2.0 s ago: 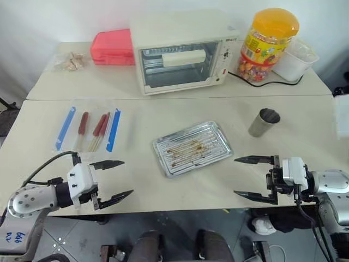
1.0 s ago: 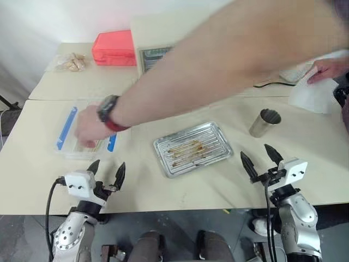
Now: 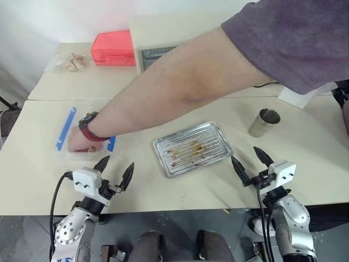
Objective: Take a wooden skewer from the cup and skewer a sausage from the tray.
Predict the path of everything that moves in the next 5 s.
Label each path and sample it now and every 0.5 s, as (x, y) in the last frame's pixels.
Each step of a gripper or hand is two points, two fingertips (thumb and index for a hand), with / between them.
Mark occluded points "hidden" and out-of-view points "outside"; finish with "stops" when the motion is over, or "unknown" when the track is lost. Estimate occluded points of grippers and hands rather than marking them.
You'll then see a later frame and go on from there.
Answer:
red sausage: (86, 123) (160, 94) (233, 64) (291, 60) hidden hidden hidden hidden (337, 71) (330, 70) hidden
red sausage: hidden hidden (262, 56) (289, 63) hidden hidden hidden hidden hidden hidden hidden
red sausage: hidden hidden (261, 59) (287, 67) hidden hidden hidden hidden hidden hidden hidden
wooden skewer: hidden hidden (284, 65) (312, 71) hidden hidden hidden hidden (266, 109) (262, 118) (261, 117)
wooden skewer: hidden hidden (283, 67) (311, 73) hidden hidden hidden hidden (270, 102) (262, 118) (261, 117)
wooden skewer: hidden hidden (282, 69) (310, 75) hidden hidden hidden hidden (272, 105) (262, 118) (261, 117)
white paper tissue: (305, 90) (301, 73) (296, 55) (308, 57) (325, 73) (342, 90) (330, 66) (334, 68) (338, 70) (315, 67) (233, 71)
left gripper: (110, 156)/(134, 162) (112, 154)/(135, 162) (115, 152)/(137, 162) (118, 148)/(140, 159) (122, 147)/(143, 158) (126, 146)/(147, 158) (124, 151)/(145, 163) (120, 156)/(139, 170) (115, 162)/(134, 177) (117, 162)/(135, 177) (120, 163)/(137, 179)
right gripper: (254, 146)/(231, 156) (253, 147)/(231, 157) (253, 148)/(231, 158) (253, 145)/(231, 157) (254, 145)/(232, 156) (254, 144)/(233, 155) (251, 144)/(230, 157) (250, 148)/(230, 162) (249, 152)/(230, 168) (248, 151)/(230, 169) (250, 152)/(233, 170)
hand on the left: (89, 151)/(74, 151) (174, 122)/(164, 124) (258, 92)/(255, 97) (319, 85)/(320, 90) outside outside outside outside (262, 108)/(243, 113) (283, 110)/(258, 116) outside
hand on the right: outside outside (302, 34)/(305, 59) (335, 11)/(324, 59) outside outside (327, 62)/(320, 72) (327, 65)/(326, 75) (327, 68)/(332, 78) (313, 64)/(303, 73) (231, 75)/(220, 77)

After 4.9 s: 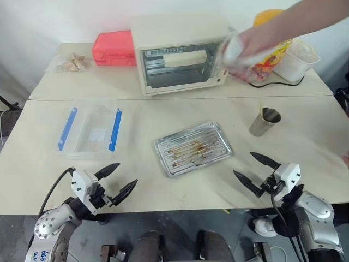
red sausage: hidden (195, 146) (201, 151) (202, 152) (202, 152) (191, 151) (180, 150) stops
red sausage: hidden (206, 156) (209, 158) (210, 158) (210, 158) (210, 158) (210, 158) (209, 152) (207, 145) stops
wooden skewer: (261, 117) (261, 117) (261, 117) (261, 117) (261, 117) (261, 117) (261, 117) (261, 117) (261, 117) (263, 111) (269, 115)
wooden skewer: (261, 117) (261, 117) (261, 117) (261, 117) (261, 117) (261, 117) (261, 117) (261, 117) (261, 117) (262, 119) (272, 122)
white paper tissue: (240, 54) (203, 140) (195, 137) (186, 119) hidden hidden hidden hidden (271, 83) (274, 83) (302, 87)
left gripper: (120, 163)/(137, 179) (120, 163)/(137, 180) (122, 163)/(140, 180) (124, 163)/(141, 181) (125, 167)/(140, 186) (124, 169)/(139, 190) (122, 171)/(137, 193) (123, 173)/(137, 195) (123, 174)/(137, 197) (122, 175)/(136, 197) (120, 173)/(134, 194)
right gripper: (250, 152)/(233, 170) (249, 152)/(233, 170) (249, 154)/(233, 172) (250, 155)/(233, 173) (250, 159)/(234, 177) (248, 156)/(233, 175) (245, 153)/(230, 174) (245, 156)/(230, 176) (244, 158)/(231, 179) (245, 160)/(231, 180) (247, 163)/(233, 182)
hand on the left: outside outside outside outside outside outside outside outside (280, 114)/(280, 119) (267, 111)/(268, 117) (294, 119)/(289, 129)
hand on the right: (240, 59)/(228, 63) (197, 137)/(186, 134) (184, 137)/(179, 131) (181, 115)/(172, 121) (214, 107)/(205, 99) (202, 127)/(195, 117) (209, 157)/(196, 153) (236, 131)/(222, 130) (263, 106)/(248, 107) (267, 97)/(260, 97) (296, 100)/(288, 98)

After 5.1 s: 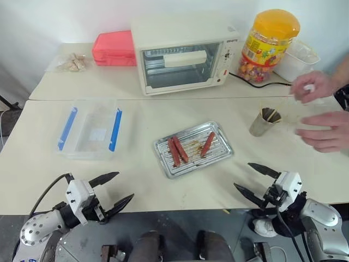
red sausage: (173, 152) (173, 152) (173, 152) (173, 152) (173, 152) (171, 153) (171, 153) (166, 147) stops
red sausage: (180, 150) (180, 150) (180, 150) (180, 150) (179, 150) (178, 150) (178, 150) (173, 146) stops
ridged metal tray: (194, 150) (194, 150) (194, 150) (194, 150) (193, 150) (191, 150) (191, 150) (187, 147) (187, 148) stops
left gripper: (119, 172)/(134, 193) (122, 170)/(136, 192) (117, 176)/(132, 197) (114, 182)/(130, 204) (124, 176)/(137, 193) (147, 169)/(152, 176) (154, 163)/(155, 164) (149, 152)/(150, 154) (137, 156)/(139, 159) (123, 164)/(125, 166) (95, 168)/(100, 169)
right gripper: (248, 163)/(233, 183) (248, 163)/(233, 183) (244, 156)/(231, 177) (239, 147)/(226, 168) (239, 145)/(230, 161) (242, 140)/(240, 143) (228, 140)/(227, 142) (224, 147)/(223, 150) (225, 155)/(224, 157) (225, 164)/(225, 166) (226, 171)/(225, 174)
hand on the right: (303, 101)/(295, 98) (339, 90)/(334, 86) outside outside outside outside outside outside outside outside (338, 143)/(330, 133)

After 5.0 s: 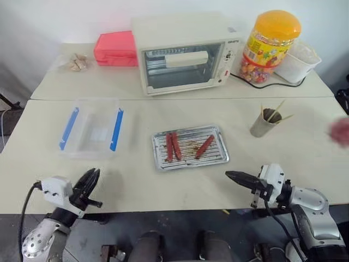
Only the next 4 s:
wooden skewer: (262, 118) (255, 122) (240, 119) stops
wooden skewer: (272, 116) (263, 117) (244, 113) (244, 115) (244, 115) (244, 115) (244, 112) stops
wooden skewer: (276, 122) (270, 123) (255, 117) stops
steel cup: (266, 122) (258, 124) (244, 121) stops
clear plastic box with blue clips: (91, 129) (91, 129) (91, 129) (98, 128) (99, 127) stops
cream toaster oven: (185, 53) (185, 53) (185, 53) (185, 53) (181, 55) (177, 57) (174, 59) stops
left gripper: (95, 168)/(100, 169) (73, 170)/(82, 170) (41, 162)/(62, 157) (72, 154)/(91, 157) (63, 146)/(82, 147) (55, 138)/(74, 137) (49, 133)/(69, 130) (97, 168)/(112, 189) (111, 176)/(123, 199)
right gripper: (226, 171)/(225, 174) (221, 168)/(221, 170) (220, 168)/(220, 170) (220, 168)/(220, 170) (221, 168)/(220, 170) (221, 169)/(221, 171) (221, 169)/(221, 171) (236, 162)/(229, 176) (237, 161)/(228, 187)
hand on the right: (338, 143)/(330, 133) (256, 137)/(258, 113) (254, 122)/(234, 108) (197, 72)/(170, 50) (247, 55)/(226, 38) (298, 37)/(282, 25) (340, 34)/(336, 28) (321, 21)/(310, 15) outside

